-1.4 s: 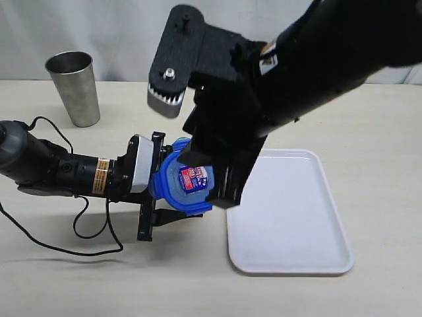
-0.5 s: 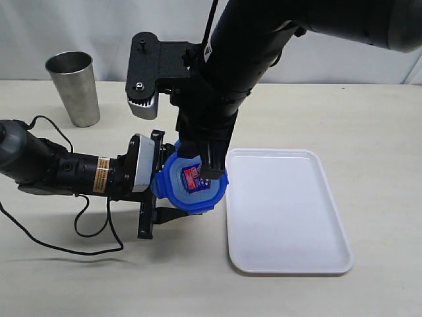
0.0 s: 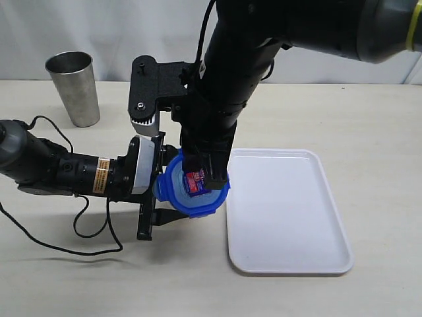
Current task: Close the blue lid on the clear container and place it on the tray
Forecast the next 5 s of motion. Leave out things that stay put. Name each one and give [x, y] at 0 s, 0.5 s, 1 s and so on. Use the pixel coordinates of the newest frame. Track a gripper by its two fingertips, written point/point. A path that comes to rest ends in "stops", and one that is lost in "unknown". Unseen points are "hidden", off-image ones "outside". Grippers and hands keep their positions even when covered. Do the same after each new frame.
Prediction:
clear container with blue lid: [190, 183] [191, 193] [192, 203] [193, 213] [191, 190] [190, 168] [189, 166] [195, 163] [195, 161] [194, 159] [193, 158]
robot's left gripper: [206, 170]/[202, 213] [206, 171]/[202, 215] [207, 172]/[202, 217] [207, 179]/[198, 228] [206, 169]/[204, 213] [203, 156]/[209, 192] [200, 157]/[208, 190] [202, 157]/[208, 191] [199, 157]/[207, 190] [197, 157]/[205, 189] [194, 155]/[203, 186]
robot's right gripper: [189, 170]/[187, 146] [189, 182]/[187, 158] [186, 183]/[185, 166] [199, 216]/[197, 199] [184, 161]/[187, 144] [177, 129]/[202, 115] [195, 139]/[201, 135] [229, 129]/[232, 127] [211, 105]/[228, 98] [169, 132]/[192, 121] [170, 141]/[188, 127]

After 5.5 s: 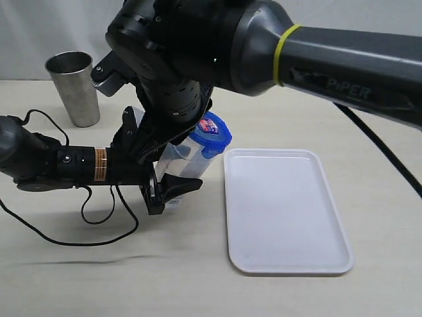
clear container with blue lid: [193, 157] [193, 157] [194, 154] [186, 154] [185, 155] [185, 145] [217, 131] [245, 137] [240, 141] [229, 124] [244, 121]
robot's left gripper: [192, 154]/[203, 184] [197, 155]/[205, 188] [202, 151]/[210, 185] [203, 152]/[210, 186] [203, 153]/[210, 187] [203, 151]/[210, 185] [218, 113]/[232, 146] [247, 134]/[246, 173] [238, 112]/[223, 147] [241, 102]/[215, 131] [252, 92]/[221, 119]
robot's right gripper: [176, 144]/[190, 129] [159, 141]/[177, 123] [229, 87]/[232, 86] [225, 131]/[228, 131] [216, 118]/[218, 117] [338, 52]/[341, 50] outside outside stops

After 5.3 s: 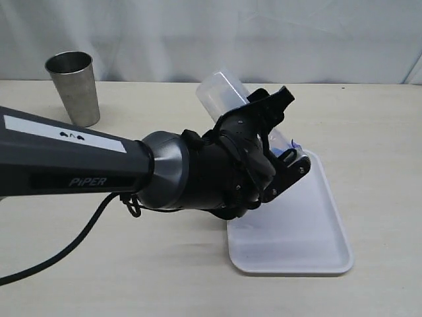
clear container with blue lid: [247, 124] [306, 147] [344, 134] [335, 143] [332, 150] [329, 155] [326, 157] [325, 162] [326, 163] [328, 168] [323, 167]
robot's left gripper: [261, 101]/[229, 128] [314, 150]/[304, 193] [334, 130]/[358, 166] [327, 153]/[353, 182] [320, 156]/[345, 186] [320, 156]/[344, 186] [318, 154]/[344, 183] [317, 151]/[347, 185] [315, 153]/[344, 187] [312, 153]/[346, 200] [308, 160]/[333, 212]

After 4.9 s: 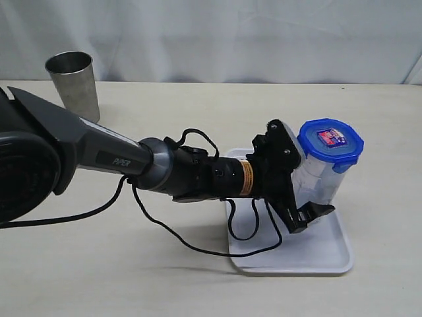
clear container with blue lid: [325, 168] [315, 165] stops
robot's left gripper: [306, 157]/[334, 207] [267, 149]/[291, 198] [216, 123]/[243, 174] [99, 76]/[155, 117] outside/[55, 82] outside outside outside outside outside outside

